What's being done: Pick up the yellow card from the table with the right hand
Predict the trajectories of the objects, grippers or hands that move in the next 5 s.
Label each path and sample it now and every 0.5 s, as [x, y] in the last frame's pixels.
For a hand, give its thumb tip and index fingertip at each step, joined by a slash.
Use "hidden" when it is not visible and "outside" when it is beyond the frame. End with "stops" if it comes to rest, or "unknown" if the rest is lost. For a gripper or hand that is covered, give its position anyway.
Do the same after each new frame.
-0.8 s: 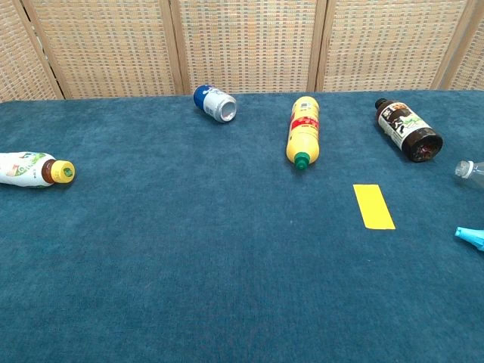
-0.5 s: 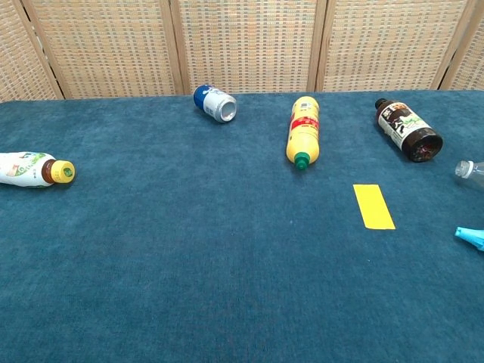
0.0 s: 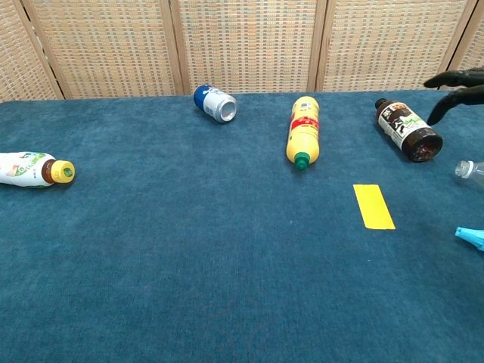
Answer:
right robot hand: [482, 163]/[430, 123] [392, 201]/[356, 160] [383, 215]/[351, 177] [377, 226]/[347, 190] [375, 231]/[347, 196] [374, 217]/[349, 185] [381, 205]/[353, 174] [382, 223]/[356, 192] [378, 218]/[358, 193] [379, 215]/[370, 203] [378, 204]/[373, 197]

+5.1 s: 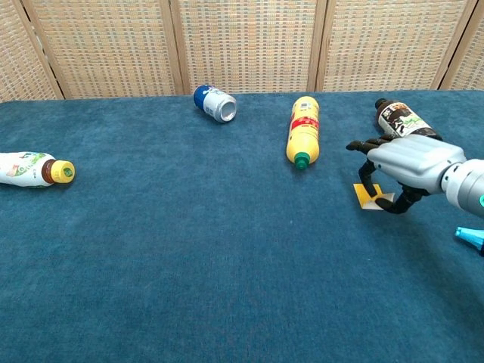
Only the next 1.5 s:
yellow card: [373, 198] [386, 136] [288, 156] [200, 194]
right robot hand: [377, 201]/[374, 194] [397, 119]/[394, 110] [307, 132]/[305, 119] [225, 163]/[224, 152]

